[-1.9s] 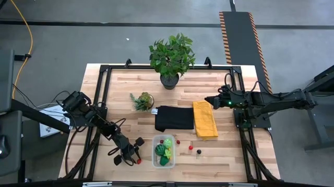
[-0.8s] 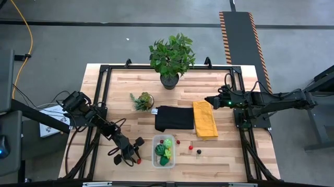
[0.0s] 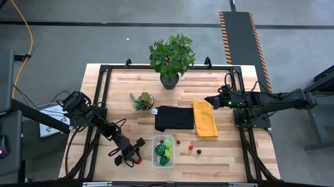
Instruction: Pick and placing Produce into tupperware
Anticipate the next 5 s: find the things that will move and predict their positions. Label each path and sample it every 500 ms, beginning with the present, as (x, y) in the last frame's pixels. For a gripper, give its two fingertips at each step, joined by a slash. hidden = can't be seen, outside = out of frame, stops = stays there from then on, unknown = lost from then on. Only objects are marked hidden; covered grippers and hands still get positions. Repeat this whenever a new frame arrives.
red strawberry: (138, 162) (138, 162) (138, 162) (138, 162) (138, 162) (138, 161) (137, 155) (135, 145) (132, 135) (134, 125) (143, 122)
robot's left gripper: (141, 161)/(138, 164) (141, 161)/(137, 164) (141, 160)/(137, 164) (139, 162)/(137, 164) (140, 162)/(137, 164) (141, 161)/(138, 163) (139, 155)/(137, 157) (136, 145)/(135, 147) (134, 133)/(133, 136) (134, 124)/(133, 127) (143, 119)/(142, 122)

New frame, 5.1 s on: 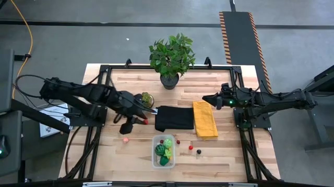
red strawberry: (146, 122) (155, 132) (159, 138) (162, 143) (163, 144) (164, 144) stops
robot's left gripper: (146, 120)/(145, 123) (157, 130)/(156, 133) (162, 139)/(161, 142) (163, 143)/(162, 146) (163, 144)/(162, 147) (164, 144)/(163, 149) (161, 137)/(161, 139) (152, 112)/(152, 112) (141, 112)/(141, 112) (128, 127)/(128, 127) (127, 131)/(127, 131)
robot's right gripper: (202, 98)/(203, 97) (202, 101)/(202, 100) (202, 106)/(202, 104) (203, 113)/(203, 111) (203, 113)/(203, 111) (203, 113)/(203, 111) (203, 113)/(203, 111) (203, 112)/(203, 110) (203, 111)/(203, 109) (202, 109)/(202, 107) (205, 119)/(204, 116)

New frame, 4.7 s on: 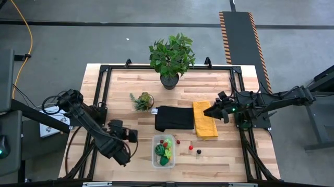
robot's left gripper: (124, 129)/(124, 129) (129, 127)/(129, 127) (137, 123)/(137, 123) (134, 133)/(134, 133) (118, 136)/(118, 136) (112, 133)/(112, 133) (112, 124)/(112, 124) (116, 132)/(116, 132) (118, 136)/(118, 136) (120, 137)/(120, 137) (125, 137)/(121, 140)
robot's right gripper: (203, 114)/(203, 112) (205, 119)/(204, 116) (205, 118)/(204, 117) (204, 115)/(203, 113) (202, 106)/(202, 105) (202, 105)/(202, 104) (202, 102)/(202, 101) (202, 100)/(203, 100) stops

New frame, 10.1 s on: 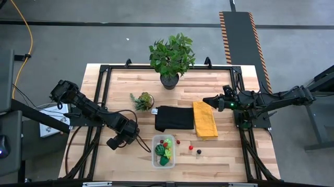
pink peach: hidden hidden hidden hidden hidden hidden (157, 129) (164, 115) (165, 113) (167, 133) hidden
robot's left gripper: (128, 138)/(124, 142) (127, 139)/(124, 142) (127, 139)/(124, 142) (131, 141)/(128, 144) (137, 142)/(134, 145) (143, 140)/(141, 144) (157, 128)/(156, 133) (169, 111)/(169, 116) (164, 111)/(165, 115) (167, 132)/(167, 136) (161, 140)/(162, 144)
robot's right gripper: (202, 100)/(203, 99) (202, 100)/(203, 99) (202, 100)/(203, 99) (202, 100)/(203, 99) (202, 100)/(203, 100) (202, 102)/(202, 101) (202, 104)/(202, 103) (203, 108)/(202, 106) (206, 115)/(204, 113) (215, 113)/(212, 111) (217, 114)/(213, 112)

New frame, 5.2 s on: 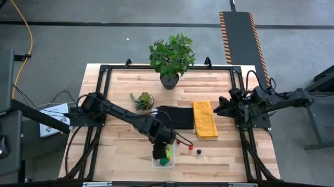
robot's left gripper: (162, 142)/(162, 146) (163, 141)/(163, 145) (162, 141)/(163, 146) (162, 144)/(163, 149) (181, 117)/(181, 117) (142, 72)/(142, 72) (116, 84)/(116, 84) (111, 95)/(111, 95) (119, 110)/(119, 110) (121, 112)/(121, 112) (121, 112)/(121, 112)
robot's right gripper: (216, 114)/(213, 112) (216, 114)/(213, 112) (216, 114)/(213, 112) (217, 114)/(213, 111) (230, 99)/(225, 95) (225, 93)/(225, 93) (190, 111)/(190, 111) (181, 124)/(181, 124) (192, 134)/(192, 134) (202, 140)/(202, 140) (199, 144)/(202, 139)

